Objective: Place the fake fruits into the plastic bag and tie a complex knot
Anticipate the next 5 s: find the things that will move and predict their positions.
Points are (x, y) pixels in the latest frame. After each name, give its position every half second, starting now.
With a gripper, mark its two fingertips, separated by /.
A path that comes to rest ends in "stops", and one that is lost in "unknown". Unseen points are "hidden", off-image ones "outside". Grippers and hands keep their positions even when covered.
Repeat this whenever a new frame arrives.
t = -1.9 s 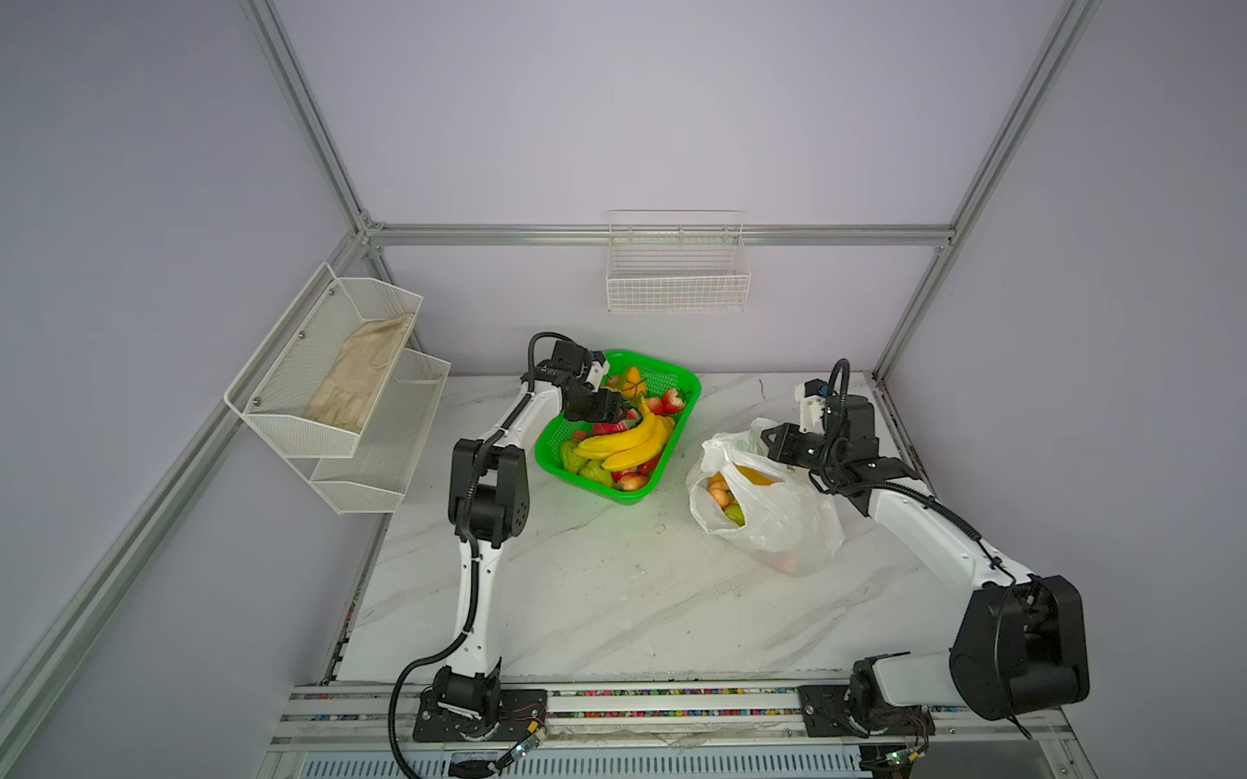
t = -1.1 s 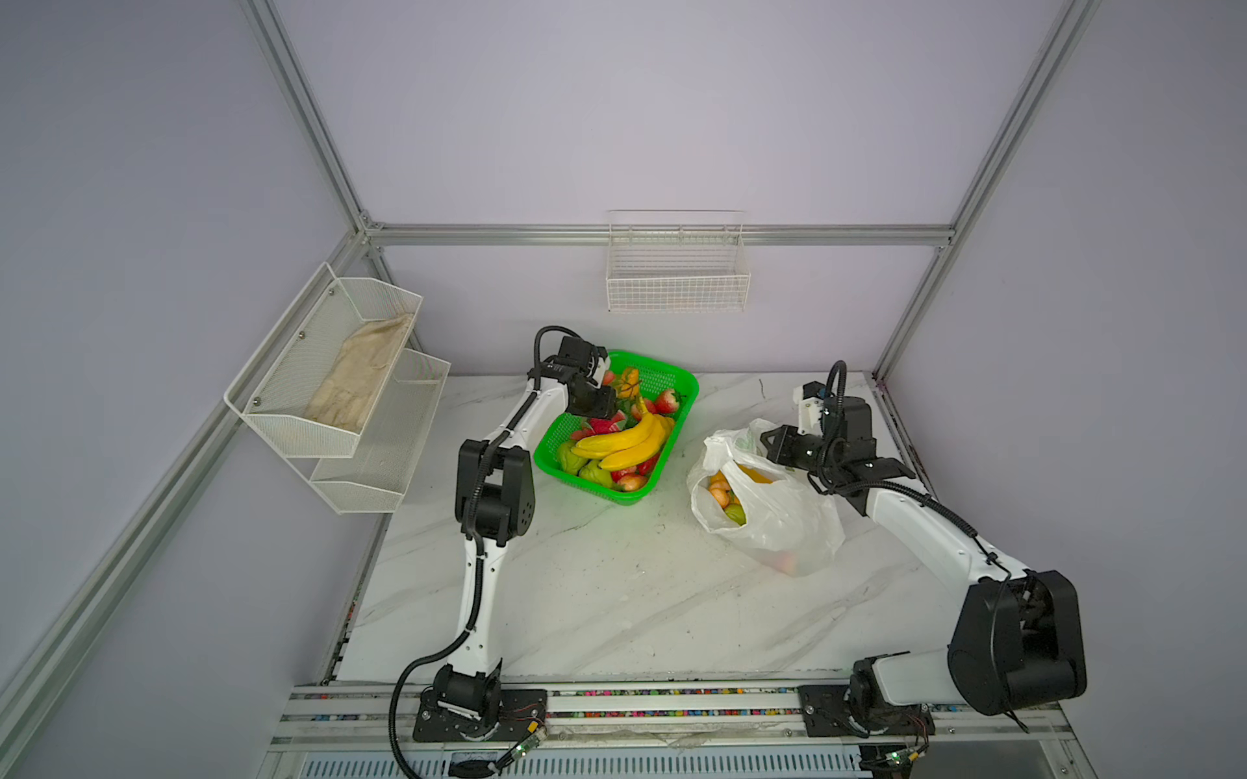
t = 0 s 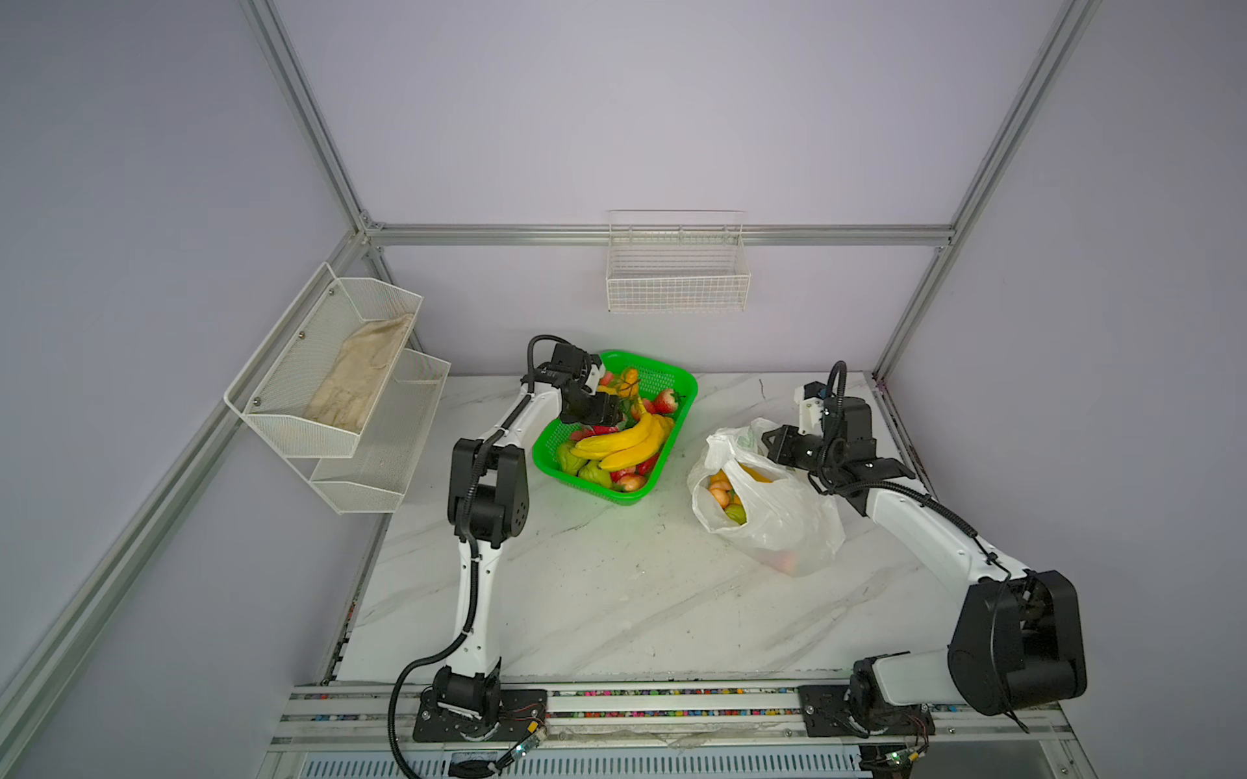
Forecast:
yellow fruit sprig with leaves: (620, 395) (620, 395) (617, 397) (616, 397) (616, 397) (616, 397) (616, 397) (613, 395) (602, 395) (636, 459) (676, 522)
robot's left gripper: (589, 415)/(620, 417) (601, 413)/(623, 413) (612, 402)/(619, 401) (601, 384)/(617, 384) (605, 391)/(621, 391) (616, 381)/(631, 382) (623, 381)/(625, 381) (620, 371)/(621, 371) (606, 364)/(607, 364) (637, 420)/(638, 420) (683, 508)/(684, 509)

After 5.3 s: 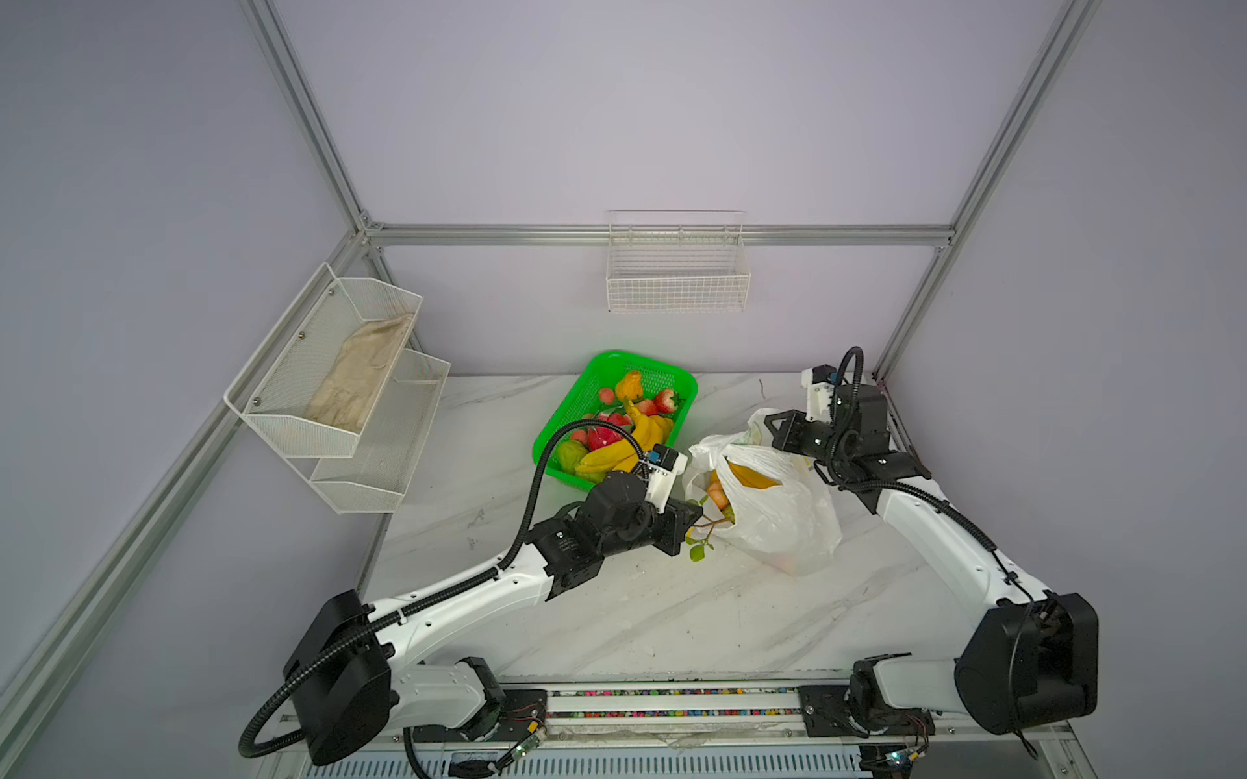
yellow fruit sprig with leaves: (698, 534) (721, 499) (744, 499) stops
robot's left gripper: (700, 511)/(701, 512) (722, 468)/(723, 469) (749, 464)/(750, 464) (752, 467)/(753, 467) (731, 468)/(738, 470) (713, 475)/(736, 490) (664, 482)/(692, 504) (577, 447)/(612, 450) (573, 418)/(599, 414) (592, 426)/(606, 423) (596, 418)/(597, 417)

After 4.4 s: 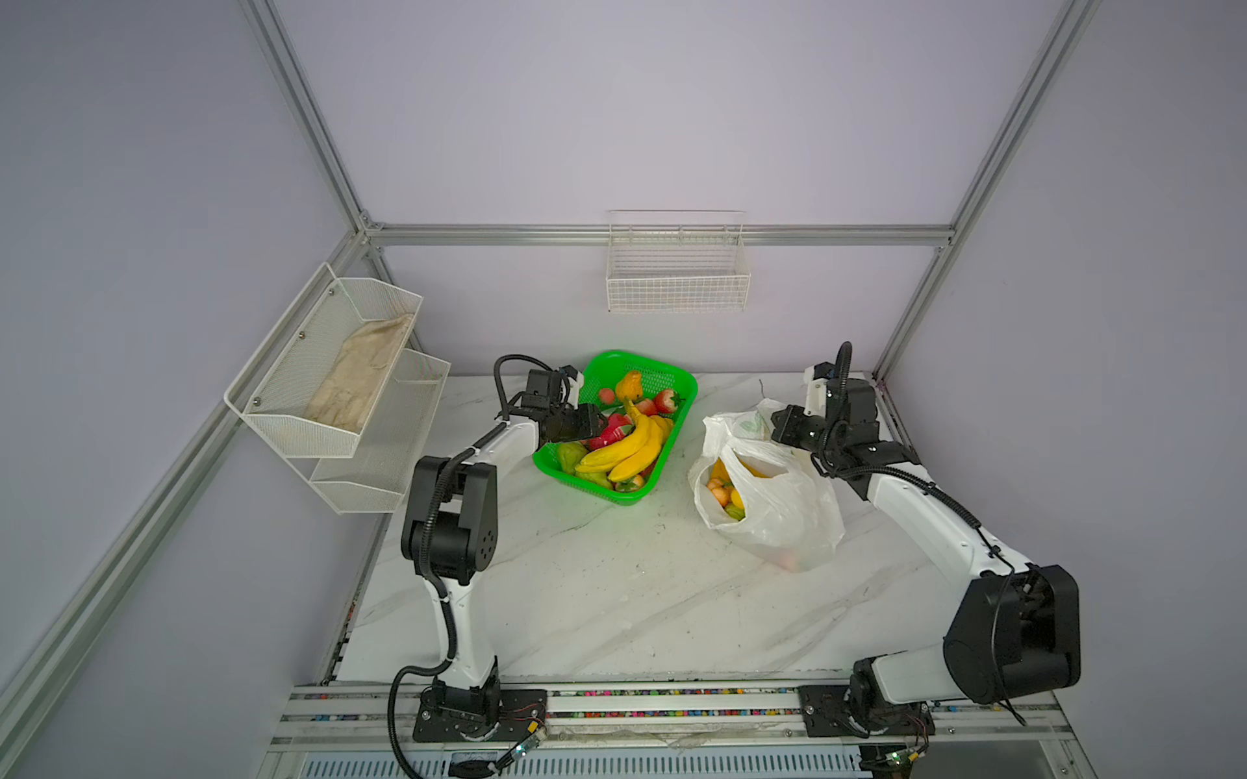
green fake fruit: (571, 456) (572, 456) (573, 456) (572, 456) (572, 457) (571, 458) (566, 461) (564, 463) (565, 454) (653, 479) (712, 486)
robot's left gripper: (590, 425)/(607, 422) (596, 418)/(598, 418) (591, 400)/(592, 400) (575, 417)/(594, 415) (556, 438)/(586, 436) (557, 448)/(588, 448) (553, 453)/(587, 457) (556, 461)/(581, 465) (545, 435)/(572, 437) (654, 481)/(675, 494) (708, 491)/(726, 502)

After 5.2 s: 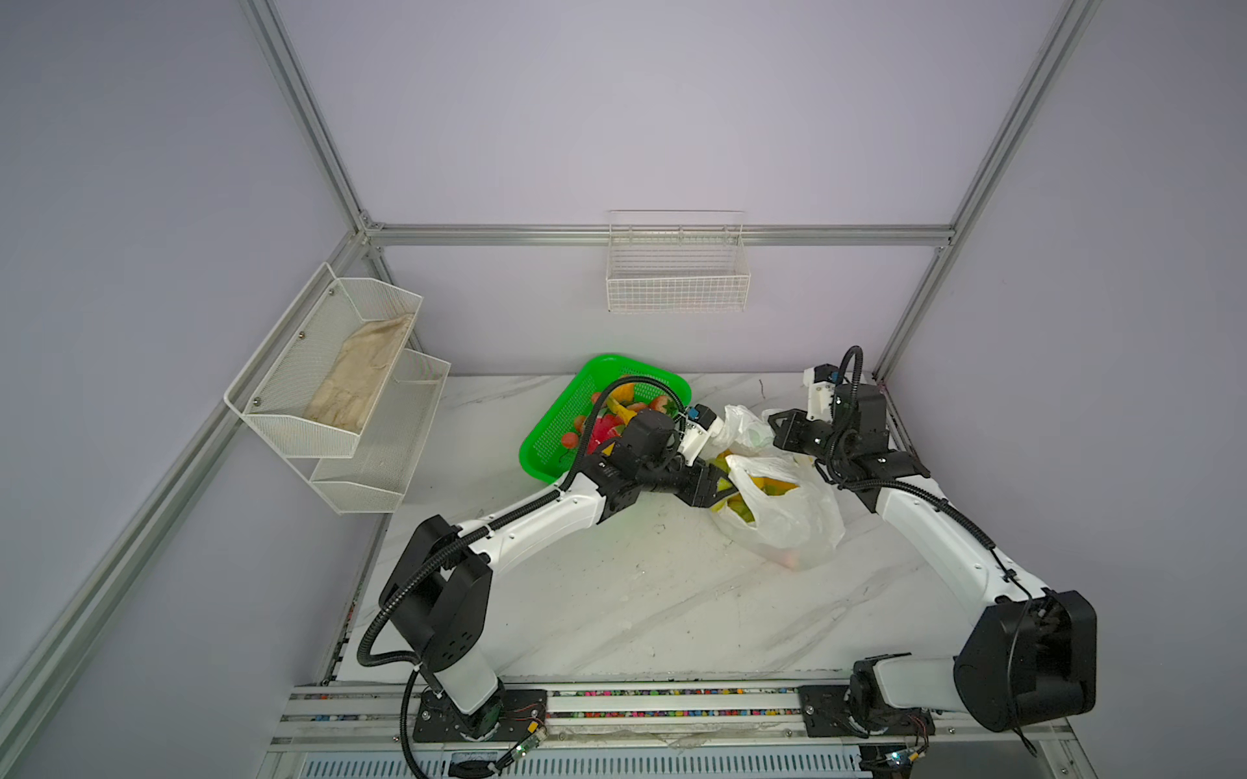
white plastic bag: (772, 491) (773, 493) (770, 493) (764, 491) (762, 489) (751, 488) (731, 486) (715, 482) (697, 463) stops
yellow fruit sprig with leaves: hidden hidden hidden hidden hidden hidden hidden (701, 490) (693, 473) (694, 459) (701, 458)
green fake fruit: (723, 483) (739, 498) (740, 504) (731, 504) (728, 504) (719, 506) (705, 508) (694, 509) hidden hidden hidden
robot's left gripper: (719, 475)/(738, 486) (740, 464)/(760, 474) (734, 461)/(764, 481) (691, 443)/(724, 471) (682, 422)/(718, 453) (708, 401)/(722, 413) (689, 411)/(690, 413) (676, 418)/(677, 419) (619, 392)/(621, 392) (636, 407)/(638, 407) (645, 412)/(647, 412)
robot's right gripper: (770, 418)/(772, 418) (770, 422)/(771, 423) (780, 418)/(782, 418) (770, 419)/(771, 419) (762, 420)/(763, 420) (754, 408)/(755, 409) (685, 398)/(686, 398) (687, 398)/(688, 398) (649, 383)/(650, 384) (644, 386)/(651, 386) (691, 371)/(724, 364)

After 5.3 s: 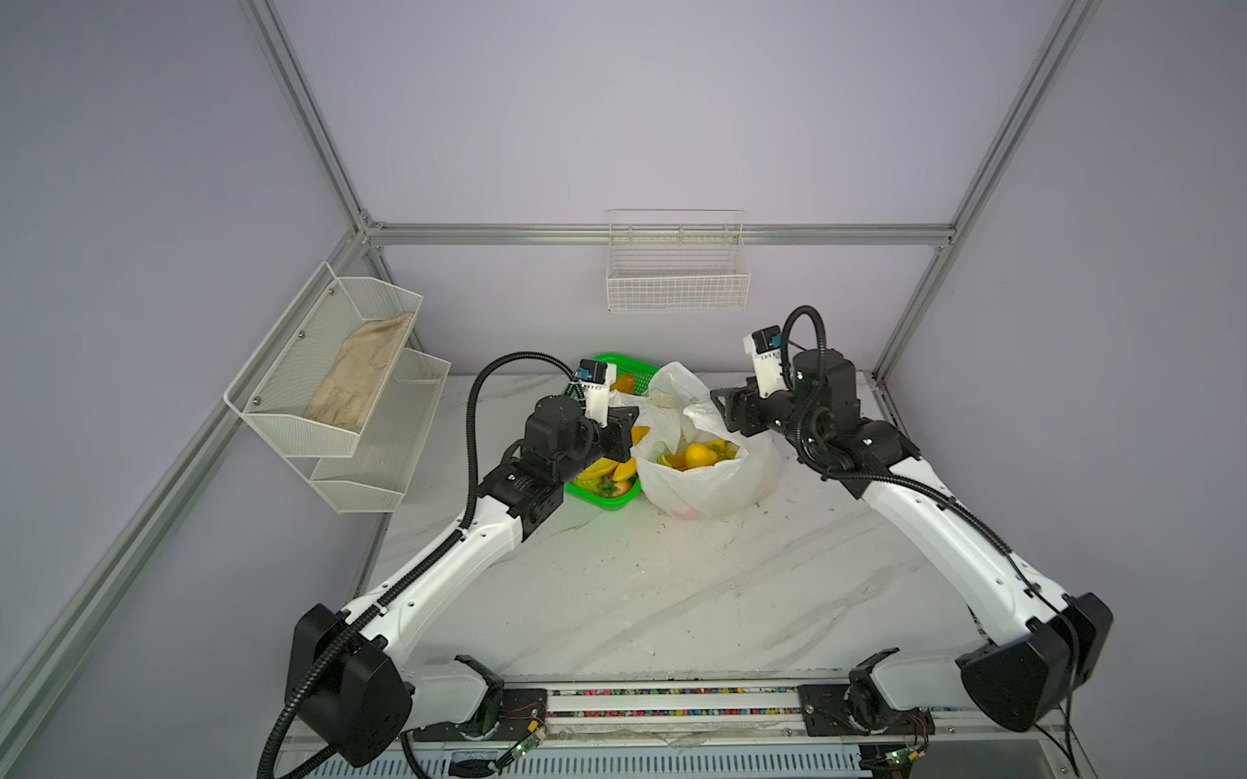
white plastic bag: (703, 454) (703, 454) (703, 454) (716, 455) (727, 456) (729, 456) (729, 456) (723, 463) (717, 471) stops
robot's left gripper: (637, 411)/(638, 412) (639, 415)/(641, 415) (638, 415)/(640, 416) (644, 409)/(655, 415) (617, 394)/(649, 425) (656, 409)/(672, 458) (707, 385)/(712, 439) (718, 421)/(719, 434) (651, 363)/(652, 364) stops
robot's right gripper: (711, 395)/(745, 383) (691, 425)/(727, 395) (689, 406)/(703, 395) (780, 373)/(782, 373) (774, 382)/(776, 382) (769, 383)/(770, 382) (769, 383)/(770, 383) (773, 384)/(775, 384) (802, 362)/(804, 362) (792, 366)/(794, 366) (754, 368)/(771, 366)

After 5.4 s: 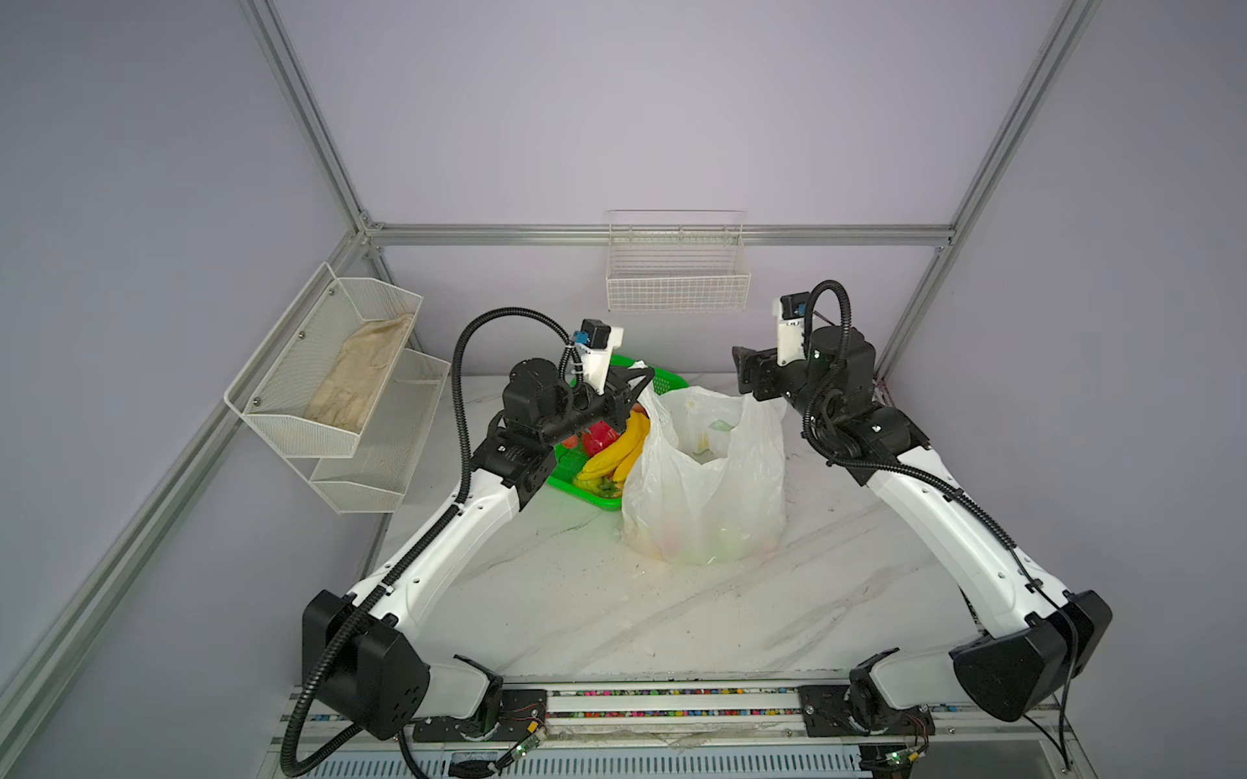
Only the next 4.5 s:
robot's left gripper: (652, 371)/(653, 372) (651, 374)/(652, 375) (650, 374)/(651, 375) (647, 379)/(648, 380) (647, 387)/(666, 408) (670, 406)/(680, 423) (685, 396)/(685, 397) (673, 396)/(674, 397) stops
robot's right gripper: (733, 350)/(780, 340) (680, 407)/(718, 372) (635, 433)/(661, 391) (640, 430)/(641, 428) (656, 449)/(657, 448) (657, 452)/(658, 450) (662, 452)/(671, 440) (663, 443)/(701, 415) (642, 448)/(672, 407) (643, 453)/(651, 424)

